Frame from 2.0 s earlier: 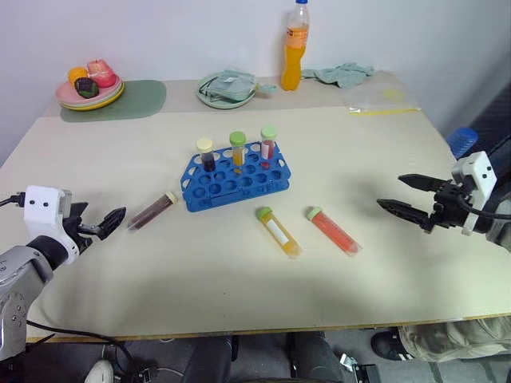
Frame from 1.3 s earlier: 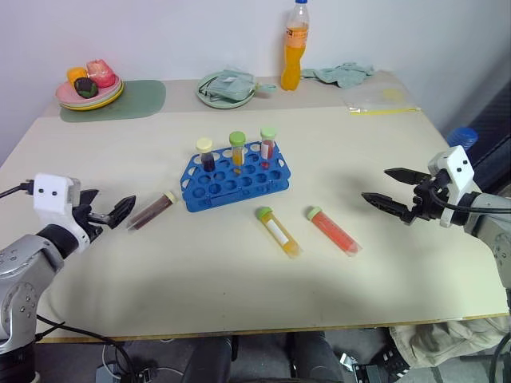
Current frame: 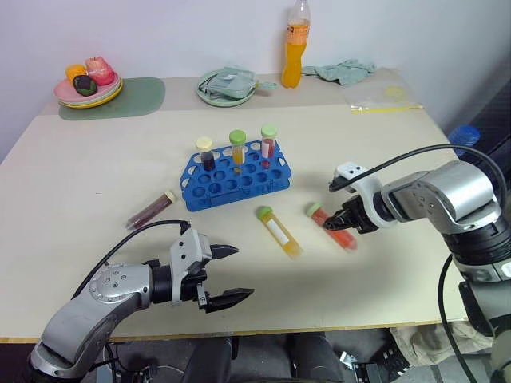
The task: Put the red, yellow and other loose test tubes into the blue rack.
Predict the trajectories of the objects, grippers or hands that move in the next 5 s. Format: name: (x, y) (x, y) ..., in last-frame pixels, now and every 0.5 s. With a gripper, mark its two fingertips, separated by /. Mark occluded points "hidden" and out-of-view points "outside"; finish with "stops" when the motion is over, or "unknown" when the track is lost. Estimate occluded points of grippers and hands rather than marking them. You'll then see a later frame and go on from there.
red test tube with light green cap: (332, 227) (289, 140) (279, 147) (272, 149) (274, 156) (275, 163) (276, 166) (274, 165) (272, 164) (269, 164) (268, 164)
yellow test tube with green cap: (279, 232) (276, 231) (276, 231) (276, 231) (277, 231) (278, 231) (273, 223) (261, 201) (248, 179) (240, 164) (238, 170)
left gripper: (239, 251)/(255, 290) (215, 209)/(239, 231) (195, 181)/(224, 200) (197, 183)/(225, 202) (197, 193)/(222, 215) (196, 203)/(219, 227) (197, 216)/(218, 242) (192, 218)/(213, 243) (186, 221)/(208, 245) (185, 213)/(209, 235) (185, 208)/(209, 230)
right gripper: (328, 219)/(323, 226) (297, 132)/(282, 140) (288, 141)/(272, 143) (280, 141)/(265, 144) (288, 163)/(270, 172) (296, 185)/(275, 200) (285, 197)/(265, 214) (271, 188)/(255, 202) (256, 179)/(244, 189) (249, 156)/(230, 168) (247, 152)/(223, 168)

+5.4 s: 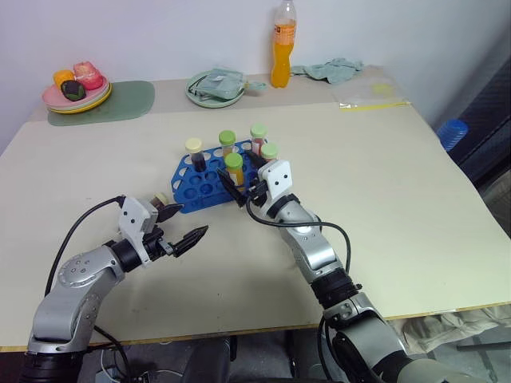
dark brown test tube with cream cap: (142, 214) (142, 214) (142, 214) (116, 193) (163, 159) (202, 156) (212, 164) (213, 166) (214, 172) (213, 177) (213, 180)
left gripper: (184, 205)/(208, 226) (165, 206)/(182, 219) (153, 212)/(157, 218) (124, 190)/(129, 196) (162, 153)/(174, 161) (194, 148)/(213, 153) (202, 158)/(222, 162) (203, 160)/(223, 164) (176, 171)/(201, 179) (131, 186)/(164, 200) (113, 193)/(149, 210)
right gripper: (245, 150)/(217, 168) (248, 158)/(225, 188) (251, 183)/(236, 223) (252, 187)/(238, 228) (254, 187)/(240, 226) (260, 185)/(243, 221) (263, 185)/(245, 220) (263, 185)/(245, 219) (296, 182)/(276, 213) (351, 176)/(328, 203) (375, 177)/(351, 203)

